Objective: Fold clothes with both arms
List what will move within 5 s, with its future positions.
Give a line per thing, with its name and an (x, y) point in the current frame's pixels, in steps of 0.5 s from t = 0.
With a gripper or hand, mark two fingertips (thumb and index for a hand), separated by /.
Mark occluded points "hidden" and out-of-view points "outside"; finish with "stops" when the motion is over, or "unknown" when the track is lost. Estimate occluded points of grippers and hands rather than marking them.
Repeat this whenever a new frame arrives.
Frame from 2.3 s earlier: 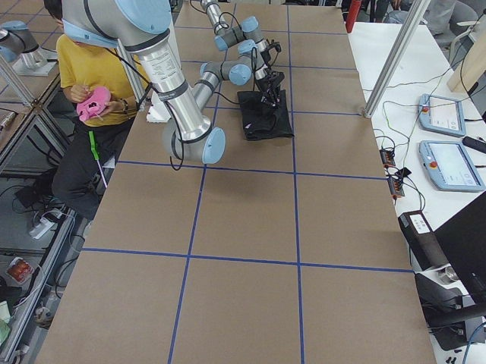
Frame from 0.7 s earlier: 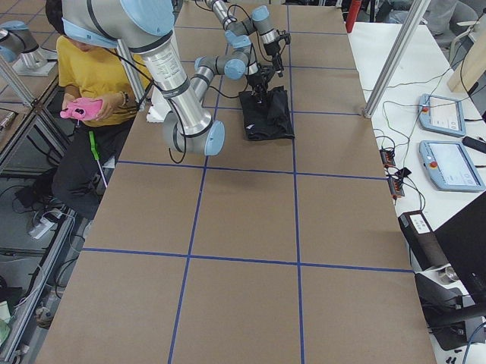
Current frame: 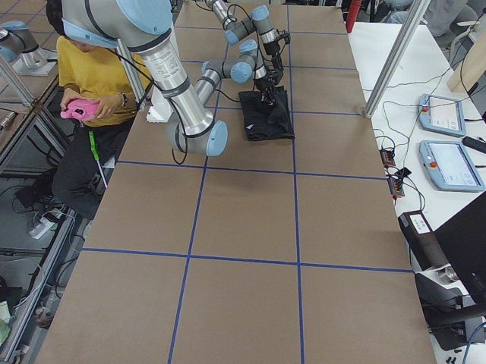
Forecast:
hand on the left: (80, 98)/(88, 101) (80, 98)/(76, 104) (82, 97)/(79, 103) (84, 96)/(91, 100) (80, 95)/(83, 101) (75, 94)/(69, 103) outside outside outside (76, 102)/(70, 116) (75, 110)/(79, 118)
hand on the right: (91, 101)/(93, 116) (91, 99)/(93, 113) (91, 97)/(93, 111) (90, 97)/(93, 110) outside outside (101, 101)/(99, 117) (101, 103)/(96, 117) (102, 105)/(93, 117) (101, 105)/(90, 116) (97, 99)/(91, 113)
robot's left gripper: (281, 72)/(280, 77) (281, 71)/(279, 76) (279, 70)/(277, 75) (278, 56)/(275, 63) (283, 30)/(278, 38) (282, 11)/(278, 18) outside/(281, 3) outside outside outside outside
robot's right gripper: (278, 109)/(278, 109) (299, 112)/(299, 112) (307, 106)/(306, 107) (306, 103)/(304, 113) (292, 123)/(292, 136) (281, 164)/(285, 183) (255, 206)/(258, 229) (238, 230)/(239, 255) (236, 235)/(237, 260) (238, 228)/(238, 253) (233, 224)/(233, 249)

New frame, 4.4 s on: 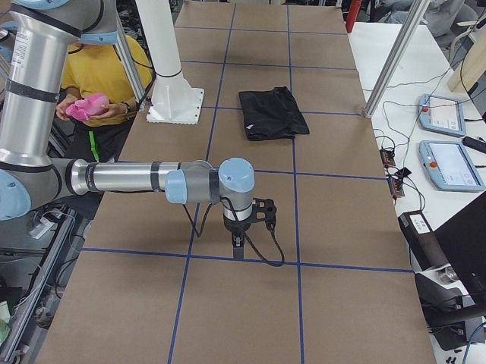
hand on the left: (76, 100)/(68, 115) (75, 108)/(77, 117) (76, 112)/(80, 120) (79, 115)/(80, 123) (80, 119)/(79, 126) (75, 126)/(72, 134) (79, 127)/(75, 134) (83, 128)/(77, 135) (85, 128)/(78, 136) (82, 127)/(74, 135) (79, 127)/(70, 135)
hand on the right: (102, 107)/(90, 117) (98, 101)/(91, 114) (87, 95)/(81, 107) (72, 91)/(66, 98) (59, 87)/(53, 91) (56, 89)/(52, 95) (69, 96)/(66, 102) (81, 103)/(80, 108) (90, 107)/(90, 112) stops
robot's left gripper: outside outside outside outside/(261, 3) stops

